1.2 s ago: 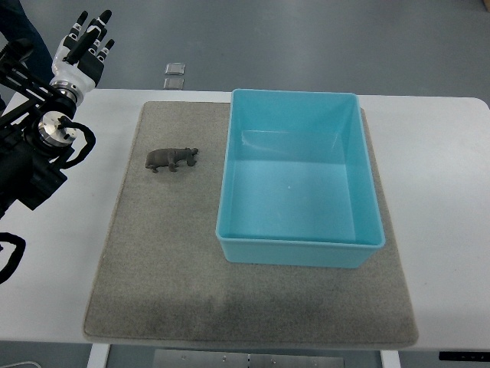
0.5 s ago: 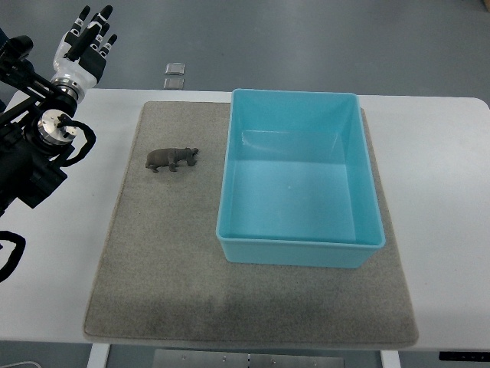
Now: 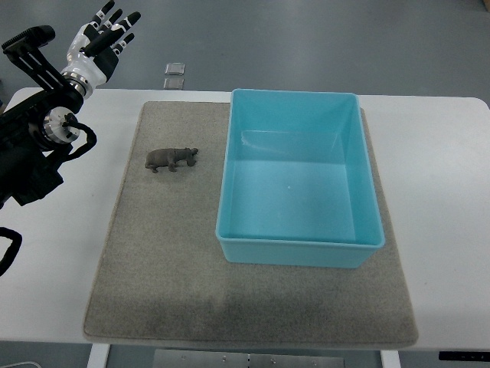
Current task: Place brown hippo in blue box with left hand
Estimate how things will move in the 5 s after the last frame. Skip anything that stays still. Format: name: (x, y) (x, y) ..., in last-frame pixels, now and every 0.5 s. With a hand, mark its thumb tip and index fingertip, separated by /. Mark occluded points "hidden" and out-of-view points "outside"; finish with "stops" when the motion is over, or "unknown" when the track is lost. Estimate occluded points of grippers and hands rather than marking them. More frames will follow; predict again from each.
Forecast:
brown toy hippo: (171, 159) (171, 159) (171, 159) (171, 159) (171, 159) (171, 159) (171, 159) (171, 159) (171, 158) (177, 133) (214, 104)
left robot hand: (139, 14)/(113, 2) (153, 46)/(135, 16) (163, 80)/(155, 34) (157, 120)/(166, 73) (150, 160)/(176, 112) (154, 173)/(184, 126) (159, 177)/(189, 135) (163, 176)/(190, 141) (165, 168)/(182, 149) (172, 143)/(187, 124) (207, 115)/(223, 94)

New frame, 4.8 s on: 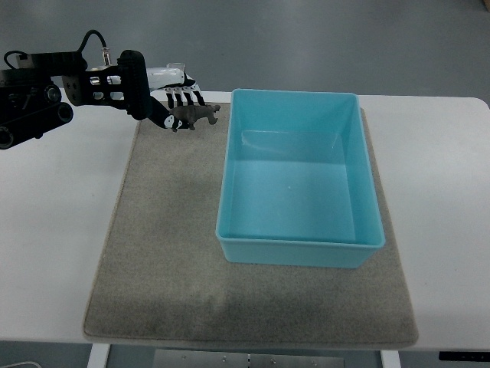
brown toy hippo: (194, 116) (236, 103) (265, 119) (274, 139) (274, 156) (274, 163) stops
left robot hand: (188, 126)/(204, 105) (229, 115)/(246, 93) (257, 130)/(275, 109) (266, 142)/(286, 118) (263, 139)/(288, 107) (243, 106)/(263, 57) (215, 57)/(204, 10) (193, 25)/(161, 1) (189, 30)/(162, 17) (170, 19)/(146, 9) (161, 17)/(137, 7)

